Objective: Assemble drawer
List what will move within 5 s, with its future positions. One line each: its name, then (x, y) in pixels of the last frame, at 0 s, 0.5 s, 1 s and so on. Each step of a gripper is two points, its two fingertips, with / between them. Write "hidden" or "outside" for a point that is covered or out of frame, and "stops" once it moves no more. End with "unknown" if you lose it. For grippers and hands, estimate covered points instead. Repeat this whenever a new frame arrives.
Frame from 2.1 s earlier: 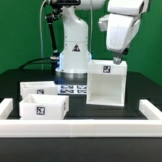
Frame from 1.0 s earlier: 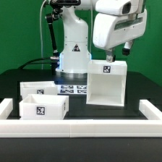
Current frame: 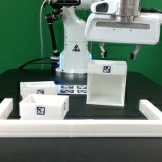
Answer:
white drawer housing: (107, 83) (107, 83) (107, 83) (106, 83) (106, 83) (106, 84) (106, 87) (110, 91) (112, 94) (113, 93) (116, 92)
gripper: (107, 57)/(130, 58) (112, 58)/(135, 60) (116, 64)/(137, 65) (117, 68)/(135, 69) (125, 68)/(126, 68) (125, 68)/(126, 68) (126, 71)/(127, 71) (132, 76)/(133, 76) (135, 77)/(136, 77) (137, 77)/(138, 77) (135, 77)/(136, 77)

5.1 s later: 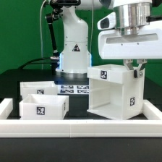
white drawer housing: (116, 91) (120, 91) (127, 94) (131, 96) (133, 98) stops
gripper: (135, 77)/(137, 77) (136, 78)/(137, 78) (138, 81)/(139, 81) (143, 84)/(143, 84) (145, 85)/(146, 86) (143, 85)/(149, 86) (131, 71)/(153, 70) (126, 64)/(151, 62) (110, 64)/(138, 63) (100, 65)/(127, 64) (61, 76)/(88, 75)

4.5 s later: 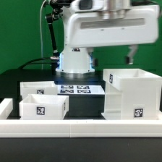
white drawer tray with knob: (44, 108) (44, 108) (44, 108) (44, 108) (44, 108) (44, 108) (44, 108) (42, 108) (42, 108) (46, 107) (51, 104)
gripper: (100, 65)/(127, 64) (61, 76)/(88, 75) (60, 78)/(88, 77) (50, 91)/(76, 90) (49, 102)/(75, 101) (49, 105)/(75, 104) (49, 110)/(73, 110) (58, 110)/(66, 110) (61, 110)/(63, 110) (62, 104)/(64, 103) (64, 104)/(66, 103)

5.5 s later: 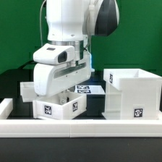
white drawer housing: (133, 98) (133, 98) (133, 98) (133, 98) (133, 98) (133, 98) (133, 98) (134, 98) (135, 98) (136, 98) (137, 99)
white drawer tray with knob: (60, 106) (71, 106) (79, 107) (82, 109) (87, 111) (92, 111) (96, 113) (98, 113) (99, 113) (100, 113) (102, 113)
gripper: (65, 103)/(66, 103) (64, 104)/(65, 104) (65, 105)/(65, 104) (71, 107)/(70, 107) (72, 109)/(71, 108) (78, 108)/(78, 108) (84, 110)/(83, 109) (83, 110)/(83, 109) (85, 110)/(85, 110) (88, 111)/(87, 110) (89, 111)/(89, 110)

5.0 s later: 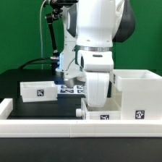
white drawer tray with knob: (102, 113) (106, 113) (107, 113) (107, 113) (107, 113) (107, 113) (107, 113) (107, 113) (108, 113) (111, 113) (113, 113)
gripper: (89, 111)/(89, 110) (94, 111)/(94, 110) (95, 112)/(94, 109) (100, 109)/(96, 101) (87, 97)/(84, 88) (71, 100)/(68, 91) (67, 111)/(64, 101) (85, 118)/(80, 106) (84, 119)/(79, 107) (91, 119)/(89, 107) (93, 119)/(87, 108)

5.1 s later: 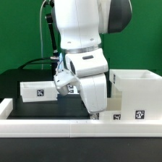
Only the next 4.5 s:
white drawer tray with knob: (114, 113) (120, 113) (127, 113) (129, 113) stops
gripper: (93, 120)/(86, 108) (96, 120)/(89, 108) (110, 119)/(101, 108) (91, 118)/(84, 107) (65, 102)/(64, 93) (54, 94)/(55, 86) (51, 94)/(59, 86) (43, 89)/(61, 82) (42, 89)/(64, 83) (39, 85)/(62, 82)

